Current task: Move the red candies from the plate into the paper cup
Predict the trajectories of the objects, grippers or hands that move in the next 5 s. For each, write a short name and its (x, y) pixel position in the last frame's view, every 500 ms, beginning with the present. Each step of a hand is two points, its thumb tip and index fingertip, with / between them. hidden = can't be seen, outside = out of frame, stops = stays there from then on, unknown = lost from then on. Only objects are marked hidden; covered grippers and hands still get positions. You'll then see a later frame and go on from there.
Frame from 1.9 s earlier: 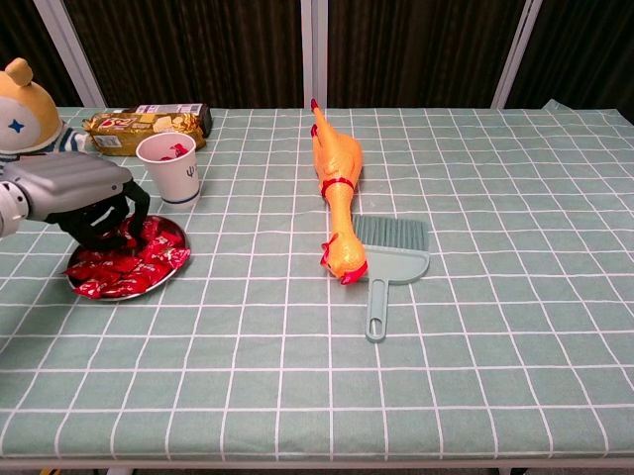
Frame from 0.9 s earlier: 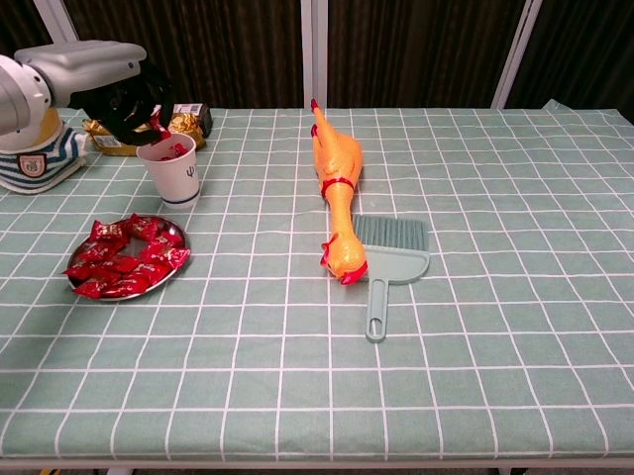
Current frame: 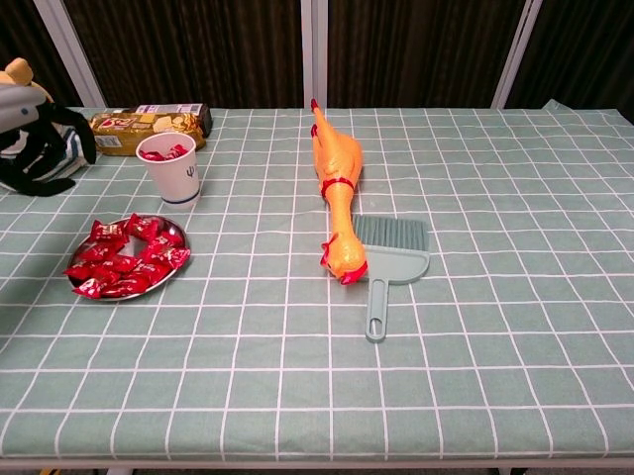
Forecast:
red wrapped candy: (108, 232) (108, 232) (111, 232) (116, 230) (122, 230) (118, 231) (116, 233) (115, 153) (144, 144) (165, 153) (165, 153)
five-fingered robot hand: (72, 183)/(92, 160) (72, 239)/(94, 209) (86, 242)/(104, 216) (97, 240)/(115, 215) (106, 235)/(126, 208) (116, 241)/(129, 218) (114, 242)/(122, 223) (113, 166)/(118, 144) (137, 143)/(151, 120) (133, 146)/(157, 117) (89, 180)/(116, 138)

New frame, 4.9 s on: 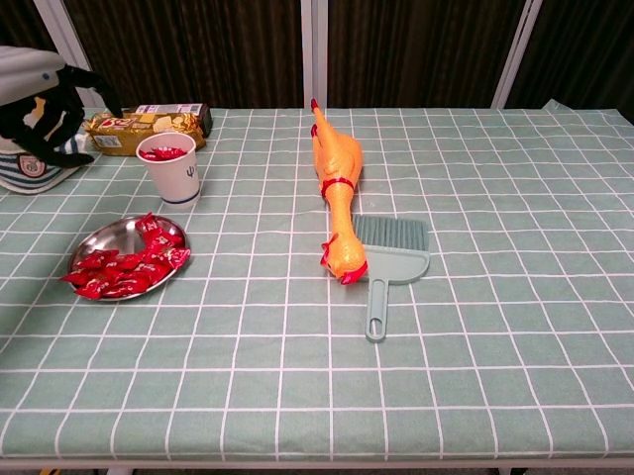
red wrapped candy: (97, 259) (97, 259) (98, 258) (102, 254) (101, 254) (104, 254) (113, 252) (118, 249) (115, 246) (108, 241) (102, 183)
five-fingered robot hand: (91, 158)/(119, 115) (81, 247)/(108, 210) (79, 261)/(106, 225) (103, 260)/(129, 224) (103, 254)/(129, 218) (88, 254)/(116, 219) (101, 258)/(130, 224) (108, 263)/(135, 229) (107, 263)/(126, 236) (110, 257)/(118, 240) (108, 197)/(112, 185)

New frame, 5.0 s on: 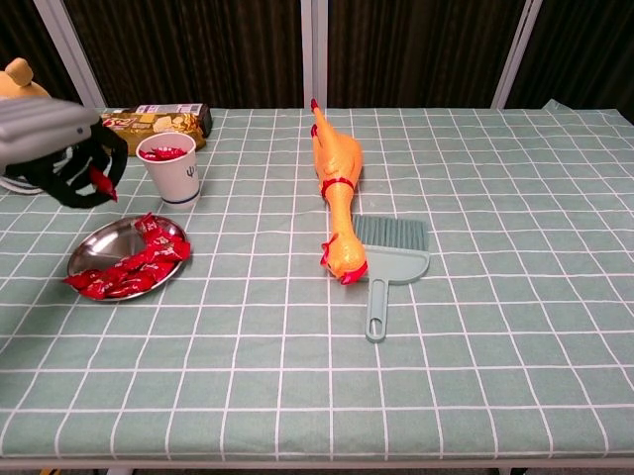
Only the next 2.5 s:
red wrapped candy: (102, 183) (151, 112) (173, 127) (181, 144) stops
five-fingered robot hand: (108, 197)/(112, 185) (156, 128)/(160, 117) (169, 138)/(180, 125) (135, 127)/(158, 96) (33, 84)/(55, 26) outside

